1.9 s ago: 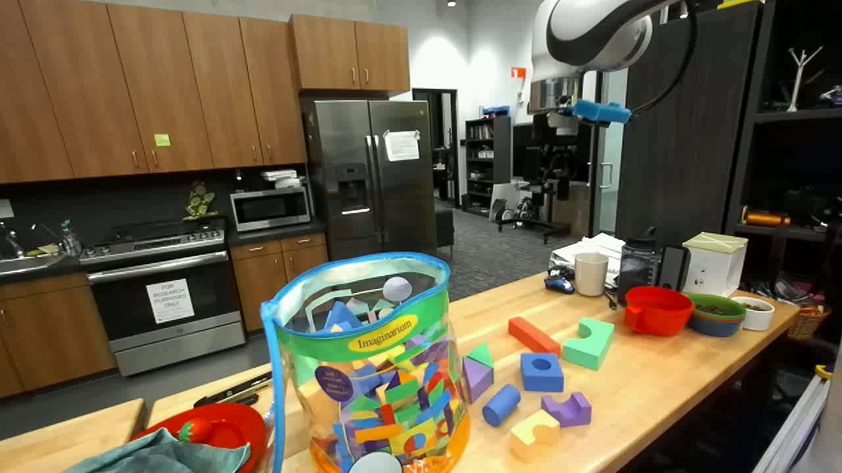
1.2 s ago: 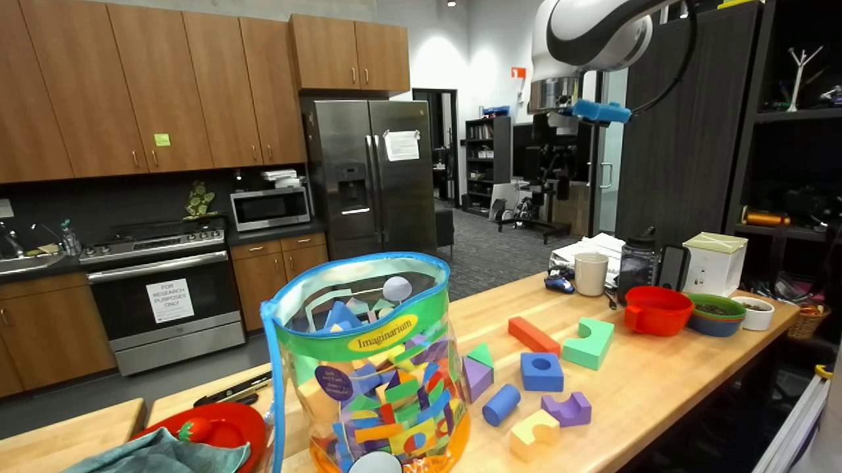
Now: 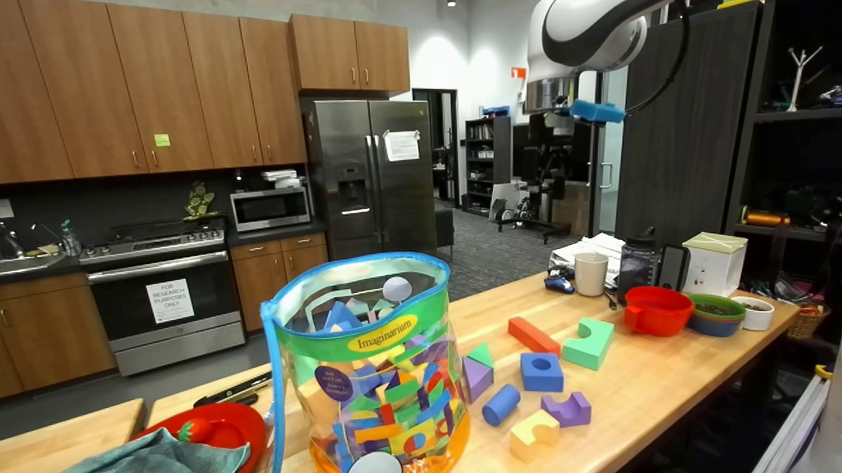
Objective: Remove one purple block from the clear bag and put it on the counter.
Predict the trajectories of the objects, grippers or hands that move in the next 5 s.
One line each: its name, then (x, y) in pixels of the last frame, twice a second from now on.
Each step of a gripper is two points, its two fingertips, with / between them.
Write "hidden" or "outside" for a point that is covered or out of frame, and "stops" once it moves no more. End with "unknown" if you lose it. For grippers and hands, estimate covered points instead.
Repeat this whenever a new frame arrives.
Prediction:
gripper: (558, 201)/(536, 207) (521, 191)/(507, 198) (472, 193)/(461, 200) (426, 202)/(416, 209) (388, 224)/(377, 232) (384, 240)/(373, 248) (397, 263)/(384, 273) (410, 275)/(398, 287) (425, 290)/(414, 305) (416, 292)/(403, 312) (415, 302)/(404, 328)

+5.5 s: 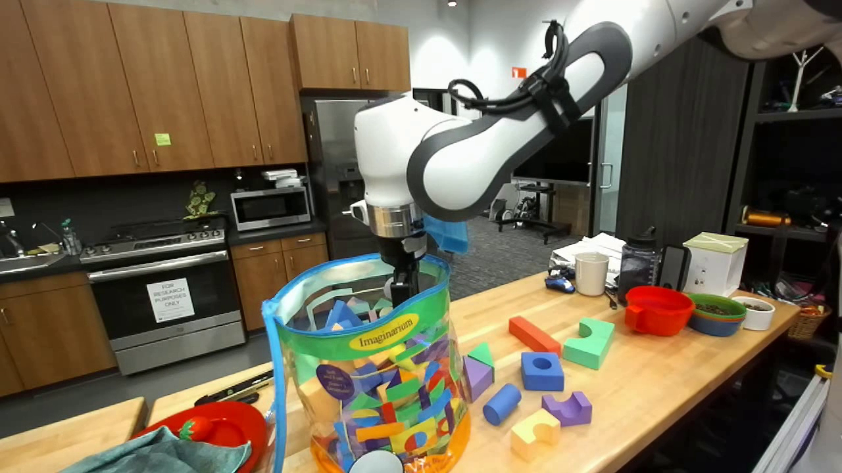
purple foam block: (429, 351) (429, 350) (429, 350) (430, 348) (431, 347) (432, 341) (432, 332) stops
gripper: (414, 295)/(409, 327) (418, 304)/(418, 338) (421, 303)/(423, 336) (418, 316)/(417, 342) (418, 332)/(417, 358) (408, 322)/(410, 352) (413, 307)/(419, 338) (410, 255)/(415, 282) (417, 254)/(423, 281) (434, 277)/(443, 305) (433, 292)/(440, 322)

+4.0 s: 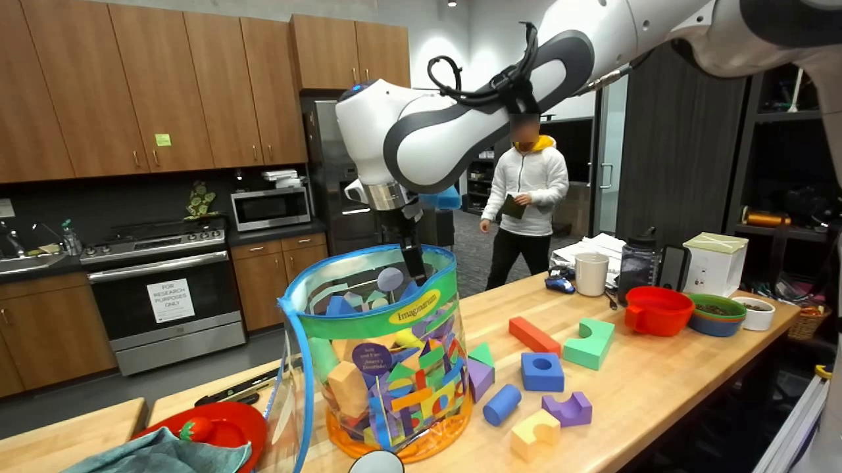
gripper: (417, 254)/(423, 281) (434, 277)/(443, 305) (433, 292)/(440, 322) (431, 300)/(437, 331) (433, 309)/(439, 338) (432, 307)/(435, 323) (425, 276)/(425, 277) (420, 254)/(420, 255) (421, 262)/(421, 274) (430, 286)/(428, 309) (434, 319)/(433, 347)

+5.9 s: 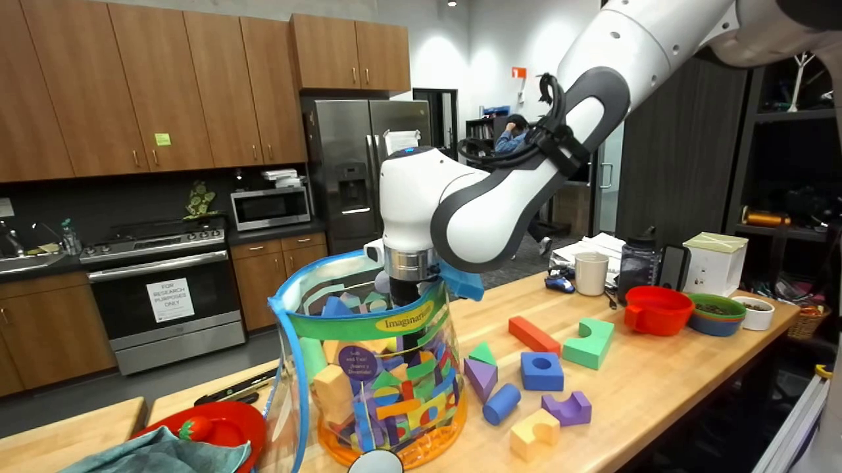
clear bag of foam blocks: (364, 364) (359, 354) (359, 353) (359, 353) (359, 353) (359, 352) (347, 346) (337, 341) stops
purple foam block: (420, 342) (411, 329) (410, 328) (410, 328) (410, 328) (410, 328) (396, 321) (383, 313) (377, 277) (387, 235) (402, 194)
gripper: (417, 340)/(415, 371) (407, 322)/(406, 338) (402, 287)/(402, 287) (402, 282)/(401, 286) (404, 293)/(402, 314) (410, 309)/(409, 342) (394, 296)/(392, 330) (381, 305)/(379, 323) (370, 277)/(369, 286) (373, 223)/(371, 231) (397, 184)/(395, 191)

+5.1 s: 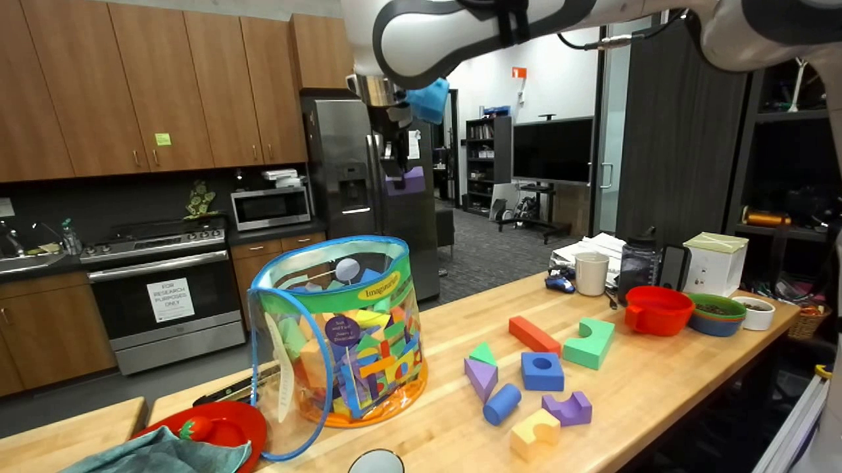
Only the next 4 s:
purple foam block: (407, 183) (454, 200) (485, 237) (513, 278) (514, 305) (508, 328) (513, 359) (518, 379) (518, 401)
gripper: (405, 181)/(402, 188) (448, 196)/(444, 203) (497, 222)/(493, 230) (512, 272)/(507, 281) (509, 309)/(503, 318) (501, 322)/(495, 331) (505, 353)/(498, 362) (510, 373)/(503, 383) (511, 397)/(504, 408)

